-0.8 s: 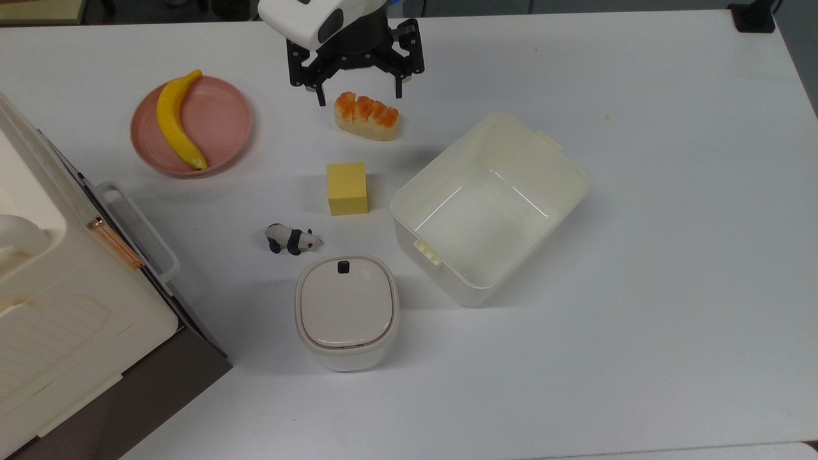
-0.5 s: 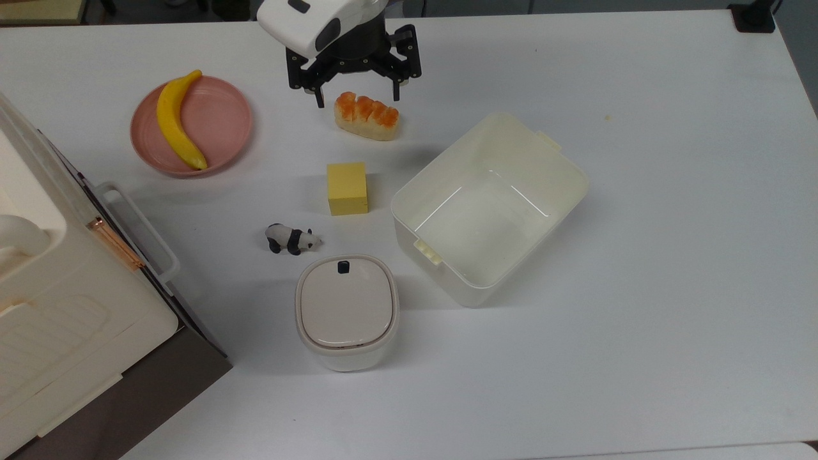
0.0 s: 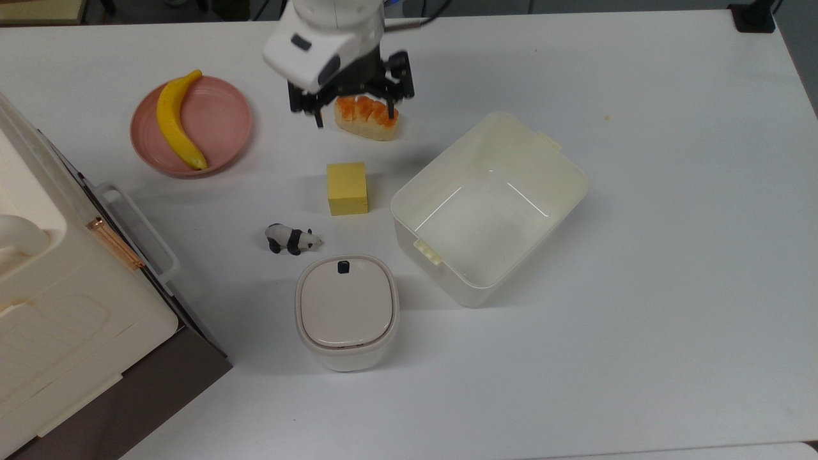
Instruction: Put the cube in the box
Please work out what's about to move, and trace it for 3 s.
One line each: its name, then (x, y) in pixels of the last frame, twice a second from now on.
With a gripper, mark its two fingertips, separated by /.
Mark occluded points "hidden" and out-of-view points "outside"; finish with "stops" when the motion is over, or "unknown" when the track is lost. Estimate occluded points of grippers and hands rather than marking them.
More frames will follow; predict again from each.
yellow cube: (348, 189) (348, 189) (344, 192) (361, 157) (438, 154) (497, 232) (491, 224)
gripper: (322, 120)/(387, 112) (316, 171)/(371, 163) (317, 191)/(362, 183) (325, 154)/(361, 144) (427, 141)/(463, 126) (443, 163)/(504, 142) (358, 118)/(425, 112)

